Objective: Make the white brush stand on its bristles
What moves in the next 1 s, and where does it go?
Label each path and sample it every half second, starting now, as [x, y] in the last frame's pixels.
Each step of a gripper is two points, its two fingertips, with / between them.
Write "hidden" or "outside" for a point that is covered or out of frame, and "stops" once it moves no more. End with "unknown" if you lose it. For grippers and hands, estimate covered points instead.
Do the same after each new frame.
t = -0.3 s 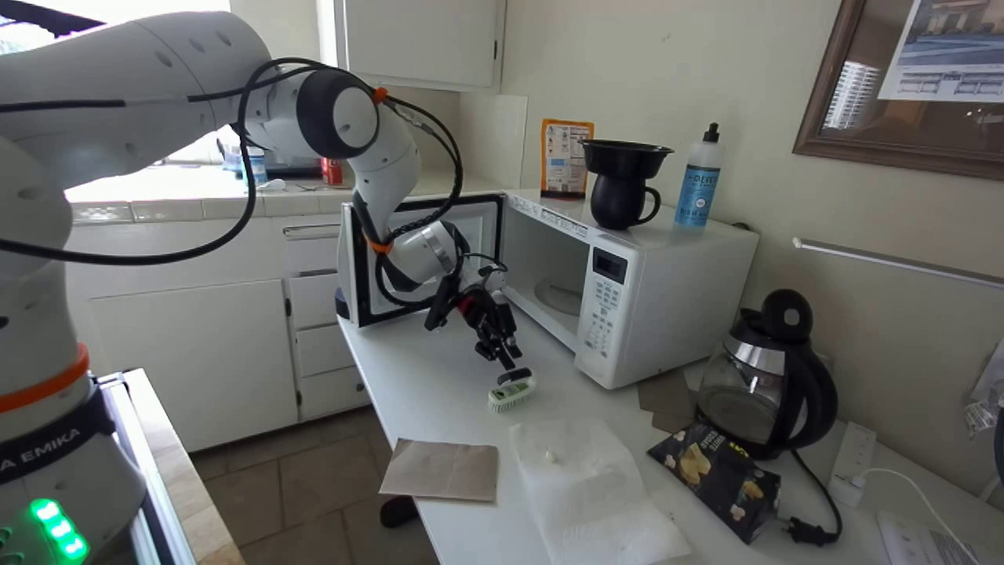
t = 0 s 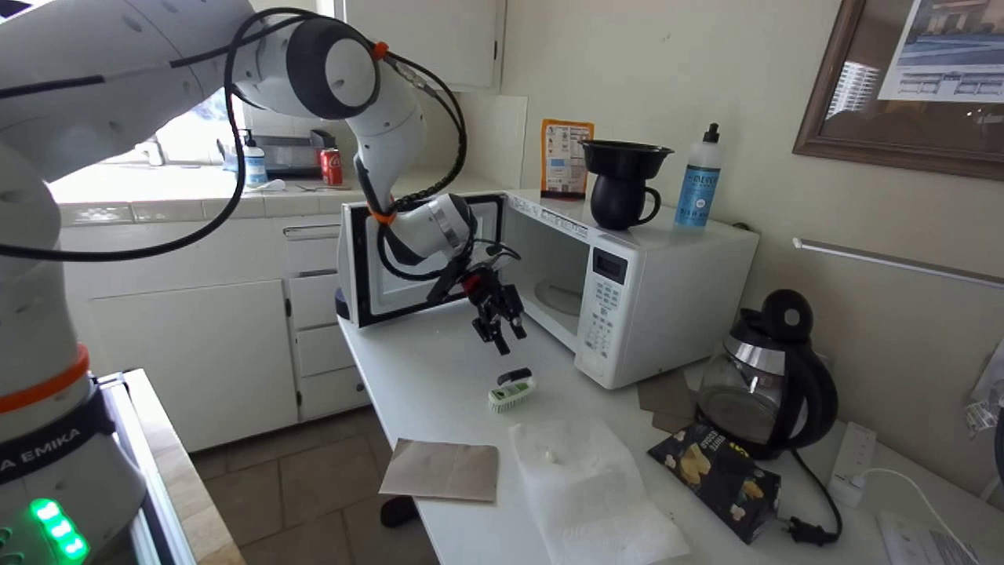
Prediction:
gripper: [524, 336]/[509, 350] [532, 327]/[505, 335] [513, 321]/[485, 313]

